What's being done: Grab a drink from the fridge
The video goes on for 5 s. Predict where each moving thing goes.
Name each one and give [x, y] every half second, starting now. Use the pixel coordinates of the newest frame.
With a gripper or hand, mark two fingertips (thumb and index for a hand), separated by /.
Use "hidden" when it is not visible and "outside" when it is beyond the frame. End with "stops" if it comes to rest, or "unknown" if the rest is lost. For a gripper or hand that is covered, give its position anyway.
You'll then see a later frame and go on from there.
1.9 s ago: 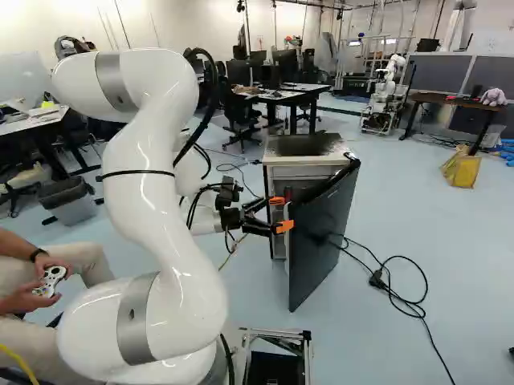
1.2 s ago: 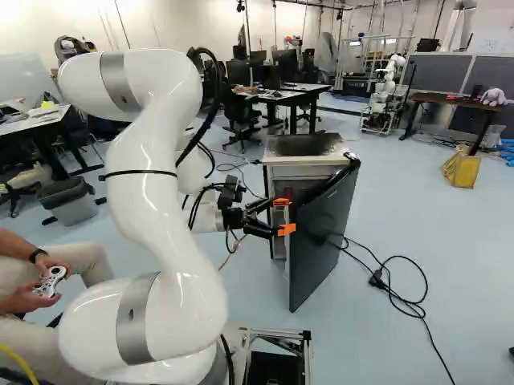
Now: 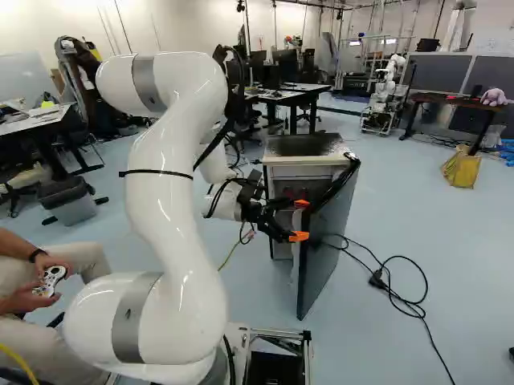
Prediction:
black mini fridge door: [324, 235] [329, 237] [336, 240] [345, 243] [356, 245] [366, 246] [372, 246] stops
robot gripper: [309, 204]/[309, 236] [323, 207]/[317, 240] [338, 207]/[328, 240] [353, 208]/[340, 241] [367, 208]/[351, 241] [377, 206]/[361, 240] [379, 204]/[366, 238] [378, 199]/[372, 233] [372, 192]/[379, 224] [363, 187]/[381, 216] [352, 187]/[376, 212]

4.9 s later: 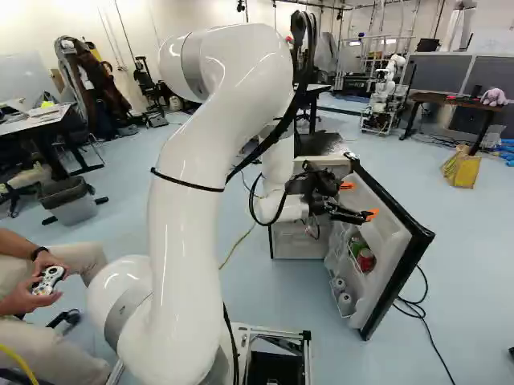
white game controller: [49, 281] [49, 281] [49, 281] [49, 280] [49, 280] [49, 280] [56, 279] [62, 278] [75, 278] stops
robot gripper: [354, 185]/[378, 212] [341, 191]/[367, 214] [326, 196]/[356, 218] [309, 198]/[340, 215] [293, 202]/[325, 213] [280, 207]/[313, 213] [279, 210]/[314, 215] [279, 213]/[314, 217] [281, 213]/[316, 216] [284, 211]/[317, 214] [285, 210]/[318, 213]
hand on the left: [43, 278]/[62, 293] [43, 278]/[62, 292] [42, 278]/[62, 292] [42, 278]/[62, 292] [41, 279]/[63, 292] [41, 280]/[64, 291] [47, 279]/[69, 290] [53, 279]/[75, 290] [67, 279]/[88, 290] stops
hand on the right: [36, 277]/[66, 276] [35, 277]/[66, 276] [37, 276]/[66, 276] [39, 275]/[66, 276] [41, 274]/[66, 276] [44, 274]/[67, 275] [49, 273]/[73, 274] [55, 273]/[79, 273] [68, 273]/[92, 272] stops

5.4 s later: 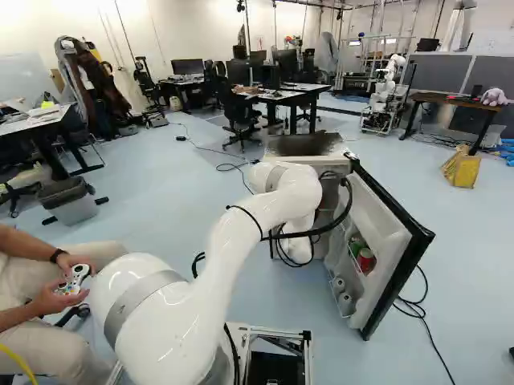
robot gripper: [287, 209]/[319, 212] [288, 209]/[320, 211] [288, 209]/[320, 211] [288, 208]/[320, 211] [288, 206]/[320, 209] [288, 203]/[320, 206] [289, 201]/[319, 203] [290, 198]/[318, 200] [290, 196]/[318, 198] [292, 195]/[316, 198] [296, 195]/[313, 197]

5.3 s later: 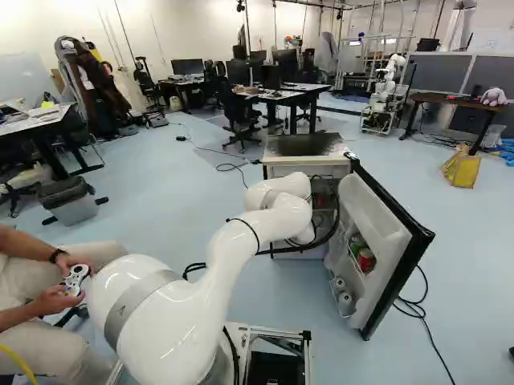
robot gripper: [298, 195]/[311, 197] [298, 193]/[311, 195] [298, 191]/[311, 192] [297, 190]/[310, 192] [297, 189]/[310, 191] [297, 187]/[310, 189] [297, 186]/[310, 187] [297, 183]/[310, 185] [297, 180]/[310, 182] [297, 177]/[310, 179] [297, 172]/[310, 174]

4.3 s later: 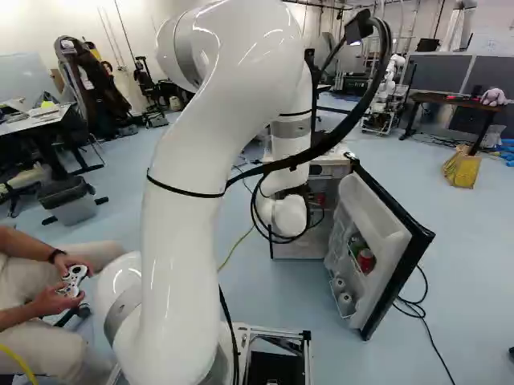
red soda can: hidden hidden [304, 168] [304, 163] [304, 152] hidden hidden hidden hidden hidden hidden
robot gripper: [297, 179]/[310, 180] [297, 174]/[310, 176] [297, 170]/[310, 171] [297, 162]/[310, 164] [297, 152]/[310, 154] [297, 144]/[310, 145] stops

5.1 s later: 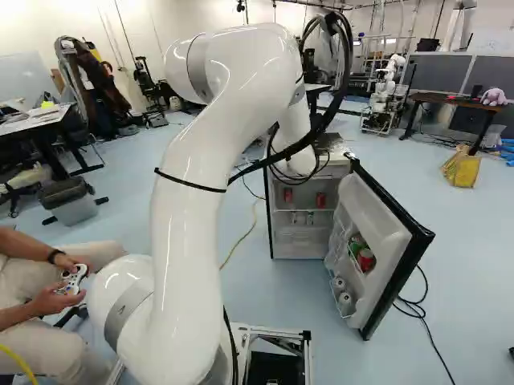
robot gripper: [296, 140]/[309, 142] [296, 144]/[309, 145] [289, 144]/[317, 145] [287, 143]/[321, 145] [286, 142]/[322, 144] [288, 140]/[325, 142] [289, 136]/[328, 139] [292, 130]/[332, 133] [296, 124]/[338, 128] [305, 118]/[347, 122] [313, 112]/[356, 116]
hand on the right: [76, 270]/[90, 273] [71, 270]/[90, 273] [65, 274]/[90, 274] stops

